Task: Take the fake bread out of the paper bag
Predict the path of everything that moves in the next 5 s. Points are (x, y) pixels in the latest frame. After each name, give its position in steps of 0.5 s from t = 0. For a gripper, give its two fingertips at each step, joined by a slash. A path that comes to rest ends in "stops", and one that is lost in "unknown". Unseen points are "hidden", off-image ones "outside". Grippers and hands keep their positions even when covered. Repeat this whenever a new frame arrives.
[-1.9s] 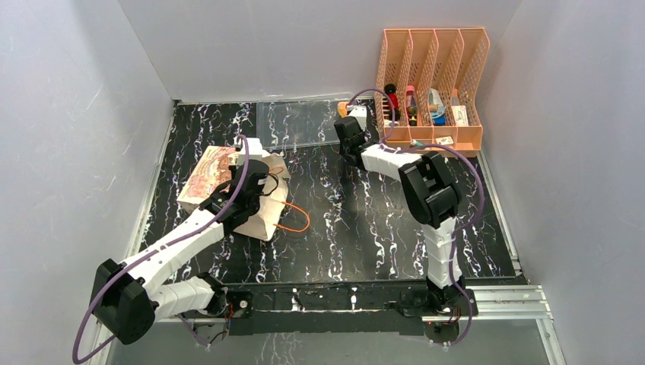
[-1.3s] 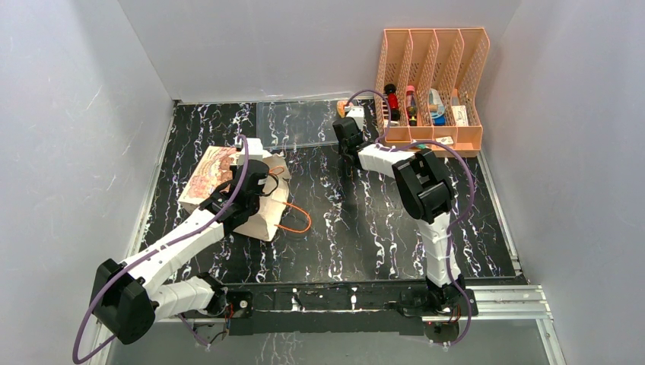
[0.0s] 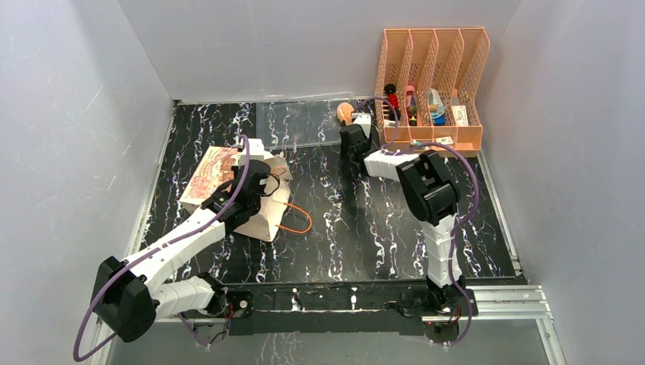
paper bag with orange handles: (238, 192) (238, 192) (241, 193) (249, 197) (253, 199) (254, 199) (258, 197) stops
black tongs: (346, 147) (351, 155) (353, 166) (348, 181) (334, 194) (320, 223) (310, 228) (301, 231) (300, 223) (300, 234) (295, 237)
robot's left gripper: (249, 178)/(249, 178) (249, 178)/(249, 178) (249, 177)/(249, 177) (256, 177)/(256, 177) (263, 183)/(263, 183) (267, 181)/(267, 181) stops
robot's right gripper: (348, 152)/(358, 152) (353, 159)/(361, 160) (357, 172)/(360, 173) (345, 190)/(347, 190) (327, 208)/(329, 207) (318, 249)/(320, 249) (296, 255)/(299, 255) (294, 250)/(299, 250) (297, 234)/(302, 234) (295, 231)/(299, 232) (298, 248)/(302, 250)

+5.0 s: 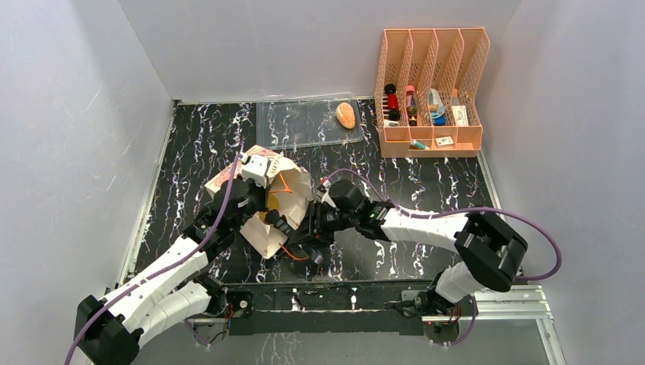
paper bag with orange handles: (261, 198) (261, 198) (261, 197) (260, 197) (257, 194) (247, 190) (235, 189) (232, 192) stops
yellow bread slice: (266, 208) (267, 208) (267, 207) (266, 206) (267, 202) (276, 196) (296, 189) (320, 147) (323, 115) (327, 101) (332, 103)
black tongs: (294, 237) (292, 241) (285, 237) (283, 234) (285, 233) (301, 231) (322, 226) (336, 187) (333, 144) (333, 127) (337, 130)
robot's left gripper: (269, 184)/(269, 184) (269, 184)/(269, 184) (270, 184)/(270, 184) (270, 185)/(270, 185) (259, 181)/(259, 181) (247, 176)/(247, 176) (238, 175)/(238, 175) stops
robot's right gripper: (291, 245)/(295, 248) (288, 249)/(293, 252) (282, 245)/(287, 249) (278, 243)/(280, 244) (285, 240)/(285, 240) (305, 240)/(305, 240) (329, 231)/(330, 231) (335, 178)/(336, 178) (327, 135)/(327, 135) (333, 133)/(337, 134) (335, 137)/(340, 138)

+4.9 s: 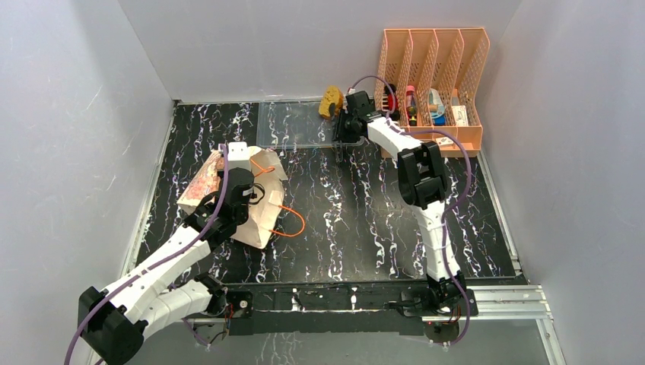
paper bag with orange handles: (234, 196) (234, 196) (234, 196) (239, 196) (245, 196) (251, 194) (254, 194) stops
black tongs: (337, 130) (339, 130) (343, 134) (345, 156) (347, 178) (325, 213) (308, 232) (296, 228) (291, 231) (287, 231) (282, 229)
robot's left gripper: (241, 176)/(241, 176) (241, 176)/(241, 176) (240, 176)/(240, 176) (241, 176)/(241, 176) (249, 178)/(249, 178) (257, 174)/(257, 174) (263, 176)/(263, 176) (265, 176)/(265, 176) (268, 177)/(268, 177) (270, 179)/(270, 179) (271, 182)/(271, 182)
robot's right gripper: (333, 138)/(337, 139) (335, 137)/(341, 138) (340, 140)/(345, 141) (344, 153)/(349, 155) (346, 163)/(350, 163) (336, 206)/(339, 206) (316, 239)/(319, 238) (302, 243)/(306, 242) (291, 240)/(294, 241) (288, 241)/(292, 243) (281, 239)/(286, 242)

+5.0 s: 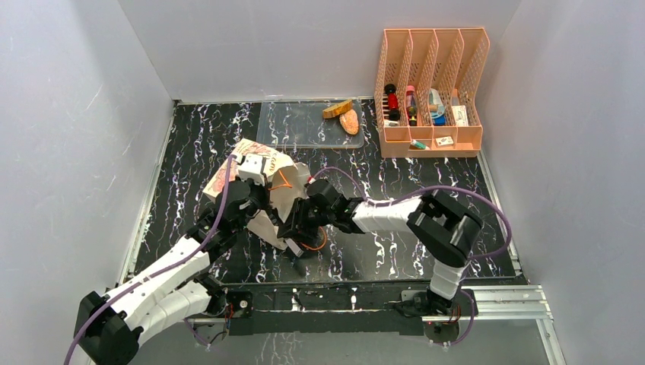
paper bag with orange handles: (258, 192) (255, 192) (249, 192) (238, 192) (224, 195) (226, 200) stops
yellow bread slice: hidden hidden hidden (276, 195) (303, 173) (310, 135) (314, 108) (319, 109) stops
black tongs: (282, 229) (281, 228) (288, 225) (301, 220) (327, 203) (326, 162) (323, 131) (325, 129) (325, 133) (328, 130) (334, 136)
robot's left gripper: (271, 182)/(271, 182) (271, 184)/(271, 184) (262, 180)/(262, 180) (249, 179)/(249, 179) (231, 184)/(231, 184) (232, 184)/(232, 184) (234, 184)/(234, 184) stops
robot's right gripper: (278, 238)/(283, 241) (273, 236)/(276, 238) (282, 234)/(285, 236) (298, 233)/(300, 234) (324, 212)/(326, 213) (320, 167)/(323, 168) (317, 119)/(320, 120) (320, 135)/(323, 136) (322, 137)/(326, 140) (325, 136)/(330, 139) (330, 139)/(335, 142)

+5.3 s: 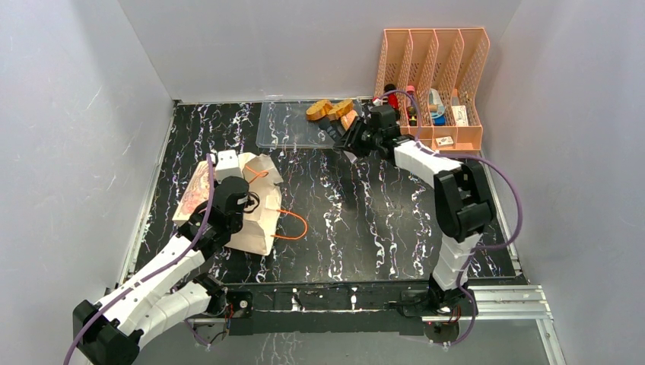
paper bag with orange handles: (231, 203) (243, 203) (254, 203) (257, 203) (258, 203) (258, 204) (255, 206) (251, 209) stops
black tongs: (338, 140) (340, 164) (339, 189) (313, 223) (295, 223) (282, 215) (279, 213) (274, 212) (271, 210) (267, 209) (266, 205)
robot's left gripper: (239, 184)/(239, 184) (254, 180)/(254, 180) (261, 182)/(261, 182) (264, 183)/(264, 183) (264, 183)/(264, 183) (264, 186)/(264, 186) (263, 189)/(263, 189) (261, 192)/(261, 192) stops
robot's right gripper: (335, 145)/(340, 148) (346, 169)/(350, 171) (336, 203)/(339, 202) (326, 232)/(329, 231) (297, 236)/(301, 236) (280, 226)/(282, 227) (271, 216)/(274, 218) (266, 211)/(269, 213) (259, 216)/(262, 219) (257, 215)/(260, 219) (255, 211)/(259, 215)

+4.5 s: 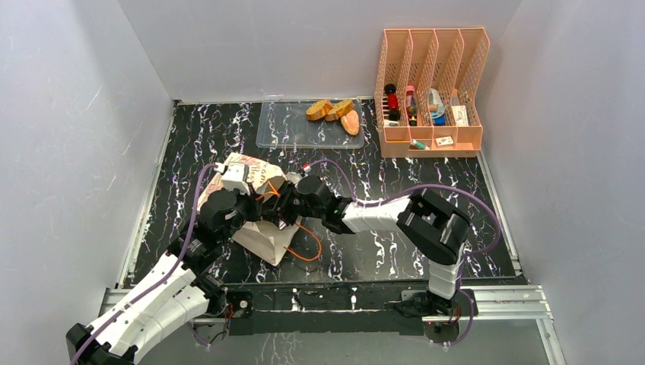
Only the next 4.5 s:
paper bag with orange handles: (249, 208) (247, 205) (246, 202) (245, 199) (244, 197) (243, 201) (241, 209) (241, 209) (240, 207) (234, 205)
black tongs: (267, 209) (266, 204) (265, 200) (262, 201) (259, 202) (263, 205) (270, 207) (265, 209) (260, 209) (253, 207)
robot's right gripper: (256, 213)/(259, 216) (255, 208)/(258, 212) (252, 203)/(255, 207) (244, 205)/(248, 209) (246, 205)/(246, 205) (269, 210)/(270, 210) (261, 207)/(263, 210) (256, 217)/(258, 221) (247, 214)/(250, 219) (236, 210)/(240, 215)

